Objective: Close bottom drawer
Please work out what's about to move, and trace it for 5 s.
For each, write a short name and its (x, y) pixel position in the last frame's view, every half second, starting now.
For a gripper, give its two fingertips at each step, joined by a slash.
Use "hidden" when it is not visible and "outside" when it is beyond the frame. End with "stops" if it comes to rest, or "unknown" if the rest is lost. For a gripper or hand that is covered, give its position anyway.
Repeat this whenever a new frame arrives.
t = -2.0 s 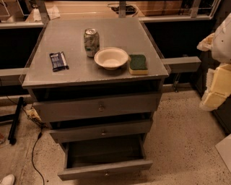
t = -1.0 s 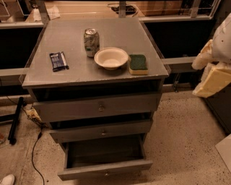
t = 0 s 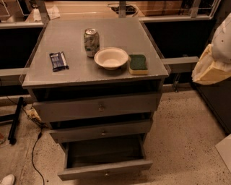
robot gripper with yellow fingers: (193, 76)/(193, 80) (193, 83)/(193, 86) (185, 102)/(185, 106) (175, 125)/(175, 128) (168, 139)/(169, 143) (169, 140)/(169, 143) (169, 148)/(170, 151) (167, 160)/(168, 163) (165, 165)/(166, 168) (163, 168)/(164, 171) (162, 173)/(163, 176)

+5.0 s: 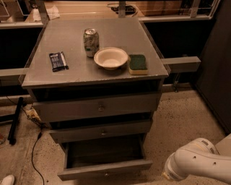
robot gripper with yellow fingers: (162, 173)/(163, 176) (160, 179)/(161, 181) outside outside outside (140, 181)/(141, 184) (139, 182)/(140, 184) (137, 182)/(137, 184) (134, 181)/(135, 184) (132, 177)/(133, 180) (130, 174)/(131, 176)

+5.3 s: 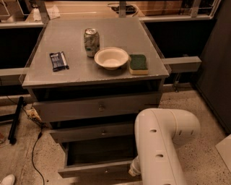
gray drawer with metal knob: (105, 156) (105, 156) (104, 156) (104, 155) (104, 154) (104, 154) (104, 153) (104, 153) (104, 152) stops
robot gripper with yellow fingers: (129, 171)/(130, 173) (128, 170)/(129, 172) (126, 169)/(127, 171) (125, 167)/(126, 170) (124, 167)/(125, 169) (122, 166)/(123, 168) (120, 164)/(121, 167) (119, 163)/(120, 165) (118, 162)/(119, 164) (117, 161)/(119, 163) (117, 160)/(118, 162)

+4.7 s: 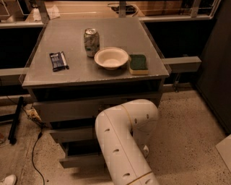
gray drawer with metal knob: (104, 151) (104, 149) (104, 148) (104, 148) (104, 147) (104, 147) (104, 146) stops
robot gripper with yellow fingers: (117, 161)/(118, 163) (116, 158)/(117, 160) (116, 156)/(117, 158) (116, 156)/(117, 158) (114, 155)/(115, 157) (114, 154)/(115, 156) (113, 152)/(114, 154) (113, 151)/(114, 153) (113, 150)/(114, 153) (113, 150)/(114, 152) (118, 154)/(119, 157)

